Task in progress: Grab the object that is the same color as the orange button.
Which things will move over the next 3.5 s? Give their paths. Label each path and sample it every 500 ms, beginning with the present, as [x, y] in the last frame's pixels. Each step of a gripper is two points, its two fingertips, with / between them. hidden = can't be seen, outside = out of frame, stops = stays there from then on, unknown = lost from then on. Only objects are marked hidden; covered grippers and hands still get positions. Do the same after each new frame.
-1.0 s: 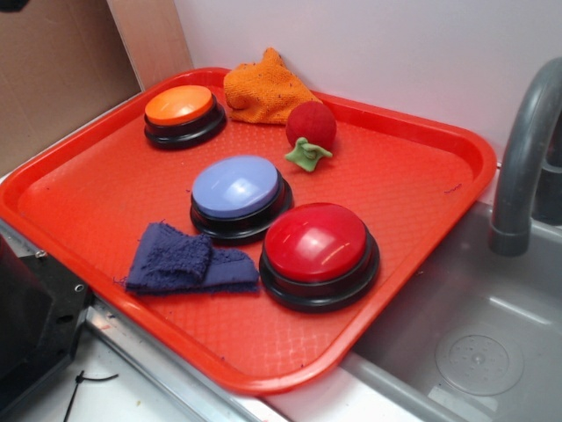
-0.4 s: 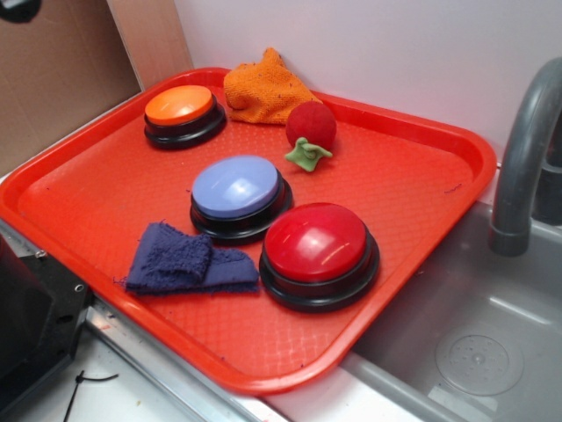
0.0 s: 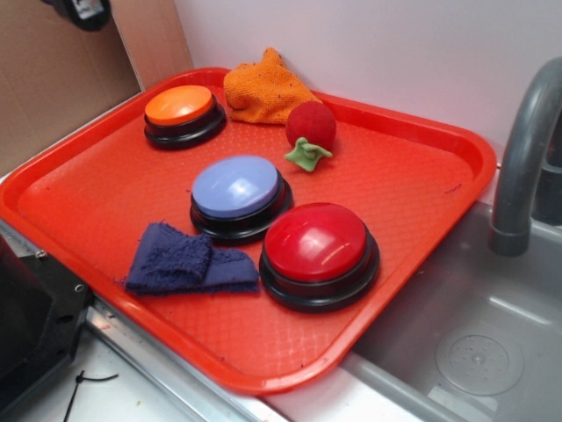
orange cloth: [266, 91] [266, 91] [266, 92] [266, 94] [266, 96] [267, 96] [259, 70] [192, 31]
robot's right gripper: [63, 3]/[98, 23] [156, 34]/[184, 61] [216, 58]/[250, 83] [241, 80]/[277, 105] [245, 91]/[275, 114] [252, 100]/[268, 112] [247, 88]/[260, 95] [182, 30]/[198, 31]

